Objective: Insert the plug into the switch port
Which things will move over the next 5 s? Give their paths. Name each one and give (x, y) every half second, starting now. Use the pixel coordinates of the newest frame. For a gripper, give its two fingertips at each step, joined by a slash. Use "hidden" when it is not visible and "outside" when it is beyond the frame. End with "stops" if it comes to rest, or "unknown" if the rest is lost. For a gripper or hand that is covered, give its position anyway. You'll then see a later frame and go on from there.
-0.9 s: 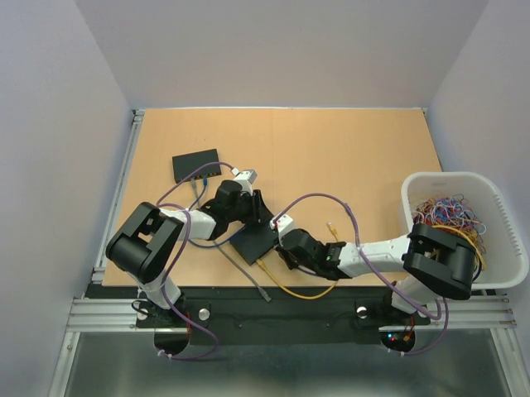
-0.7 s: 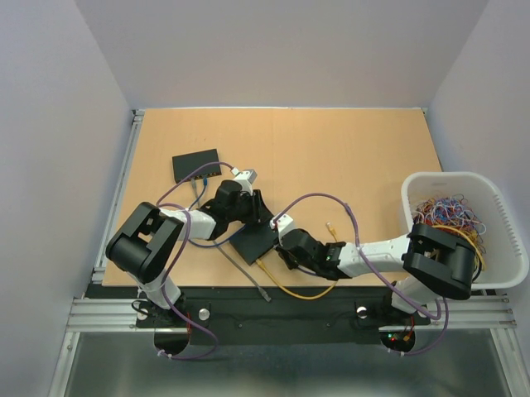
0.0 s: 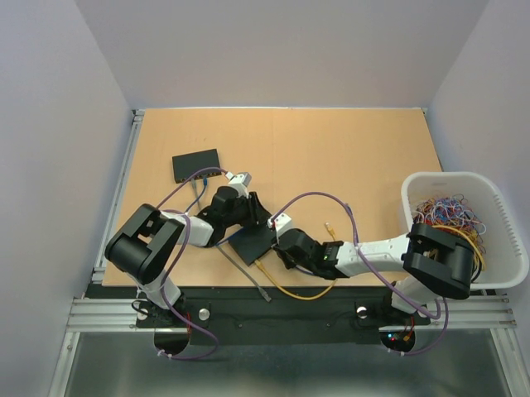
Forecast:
black network switch: (253, 240) (253, 240) (256, 237) (265, 231) (280, 219) (286, 201) (286, 182) (286, 166) stops
yellow ethernet cable: (306, 275) (306, 275) (308, 274) (314, 270) (327, 262) (324, 249) (311, 235) (300, 223) stops
blue ethernet cable: (325, 253) (325, 252) (328, 251) (335, 246) (349, 239) (346, 231) (333, 225) (323, 219) stops
blue ethernet cable: (205, 224) (205, 224) (205, 223) (209, 223) (217, 222) (222, 224) (224, 226) stops
robot's left gripper: (263, 215)/(270, 215) (261, 215)/(268, 214) (262, 212)/(269, 212) (266, 207)/(274, 206) (278, 202)/(289, 201) (276, 203)/(288, 203) (267, 186)/(281, 186) (232, 192)/(247, 192) (198, 188)/(215, 187) (200, 192)/(217, 191) (198, 193)/(216, 191)
robot's right gripper: (278, 251)/(280, 249) (278, 249)/(279, 247) (280, 244)/(282, 243) (284, 238)/(286, 237) (300, 231)/(302, 230) (318, 217)/(321, 217) (301, 187)/(303, 187) (284, 175)/(310, 174) (291, 201)/(313, 195) (313, 222)/(335, 218) (330, 211)/(355, 209)

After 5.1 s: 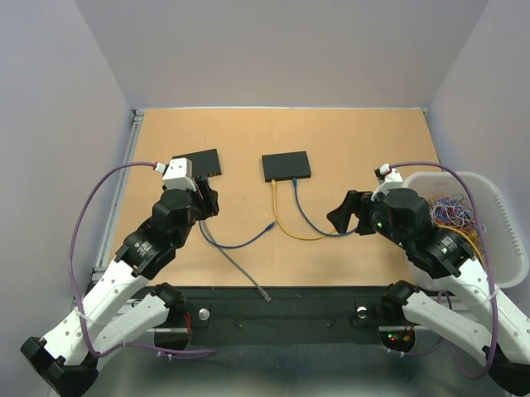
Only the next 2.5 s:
robot's left gripper: (198, 194)/(216, 192) (186, 201)/(200, 196) (167, 204)/(180, 198) (157, 198)/(173, 191) (160, 175)/(173, 171) (158, 190)/(176, 184)

